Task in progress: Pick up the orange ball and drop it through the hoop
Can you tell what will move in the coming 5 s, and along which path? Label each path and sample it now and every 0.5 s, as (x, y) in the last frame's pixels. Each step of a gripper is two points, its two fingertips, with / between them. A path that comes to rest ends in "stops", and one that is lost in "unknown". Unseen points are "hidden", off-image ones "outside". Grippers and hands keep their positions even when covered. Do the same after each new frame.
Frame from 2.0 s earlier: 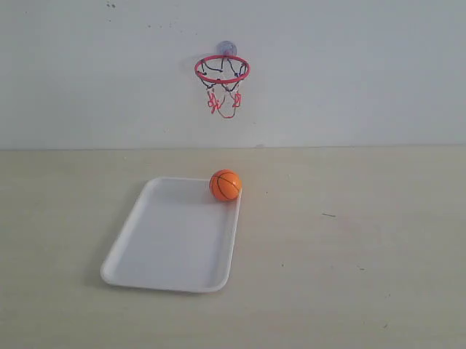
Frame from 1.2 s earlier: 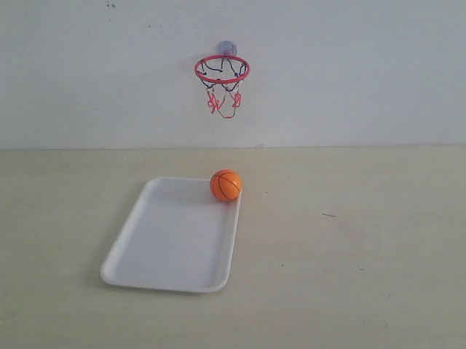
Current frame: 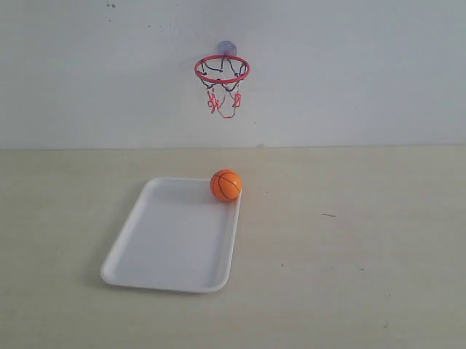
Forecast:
small orange basketball: (226, 185) (226, 185) (226, 185) (226, 185) (226, 185) (226, 185) (226, 185) (225, 185) (225, 185) (236, 170) (262, 139)
robot's right gripper: outside outside (411, 127)/(411, 127) (299, 158)/(299, 158) (221, 151)/(222, 151) (212, 168)/(242, 162) (216, 176)/(250, 174) (209, 181)/(243, 180) (214, 180)/(237, 181) (209, 154)/(233, 154) (248, 154)/(272, 145)

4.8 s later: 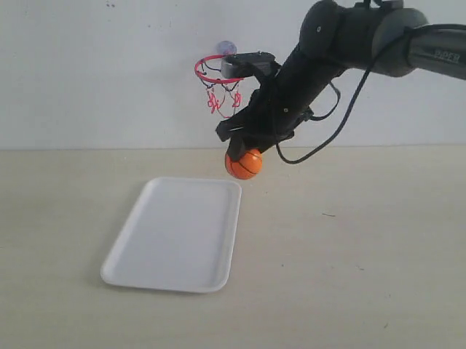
small orange basketball: (243, 161) (290, 106) (337, 51) (326, 29) (278, 30) (233, 36) (224, 40) (224, 58) (228, 88) (223, 130) (236, 142)
robot's right gripper: (228, 158)/(252, 151) (311, 126)/(336, 121) (365, 64)/(390, 72) outside (259, 9)/(276, 21) (231, 28)/(248, 35) (216, 33)/(236, 38) (217, 32)/(237, 38) (216, 23)/(251, 38) (217, 20)/(254, 39) (261, 41)/(261, 41)

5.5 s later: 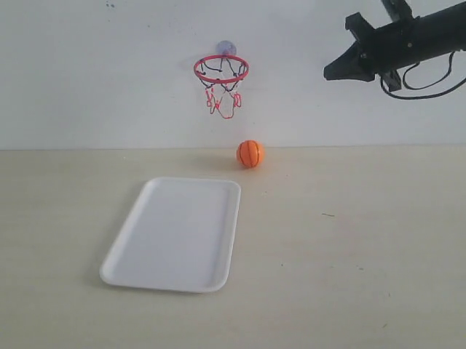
small orange basketball: (250, 154) (261, 159) (272, 163) (263, 170) (254, 171) (250, 169) (256, 169) stops
robot's right gripper: (323, 75)/(323, 75) (334, 186)/(334, 186) (349, 346)/(349, 346) (352, 311)/(352, 311) outside outside outside outside outside stops

